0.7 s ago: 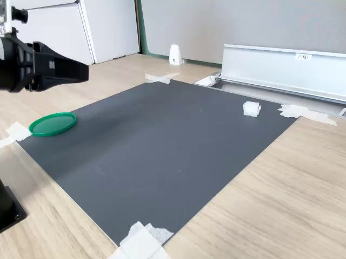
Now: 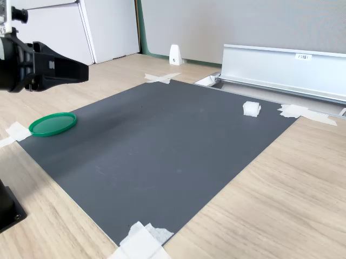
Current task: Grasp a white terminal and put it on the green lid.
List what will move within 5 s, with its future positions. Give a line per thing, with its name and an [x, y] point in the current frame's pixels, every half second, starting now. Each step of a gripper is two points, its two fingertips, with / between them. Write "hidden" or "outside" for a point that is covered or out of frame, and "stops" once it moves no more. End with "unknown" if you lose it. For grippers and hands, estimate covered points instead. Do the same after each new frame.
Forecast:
gripper: [83, 71]/[83, 71] [83, 71]/[83, 71] [83, 71]/[83, 71] [84, 48]/[84, 48] [94, 34]/[94, 34] [125, 60]/[127, 61] [162, 58]/[196, 62] [212, 67]/[254, 70] [220, 91]/[260, 98] [218, 95]/[256, 103] [220, 79]/[260, 85]

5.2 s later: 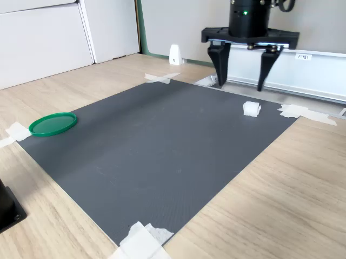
white terminal block: [251, 109] [252, 109] [254, 109] [255, 109] [247, 98] [164, 64] [67, 87] [46, 101] [50, 115] [55, 120] [56, 120]
gripper: [228, 81]/[269, 88] [231, 92]/[272, 99] [238, 102]/[278, 109] [246, 104]/[267, 107] [237, 88]/[255, 91] [142, 54]/[159, 55] [46, 87]/[65, 86] [35, 100]/[54, 98] [41, 113]/[59, 112] [32, 115]/[69, 113] [43, 91]/[64, 88]

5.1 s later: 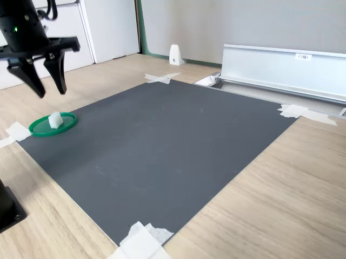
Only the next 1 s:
gripper: [52, 85]/[64, 83] [108, 28]/[108, 28] [97, 30]/[98, 30]

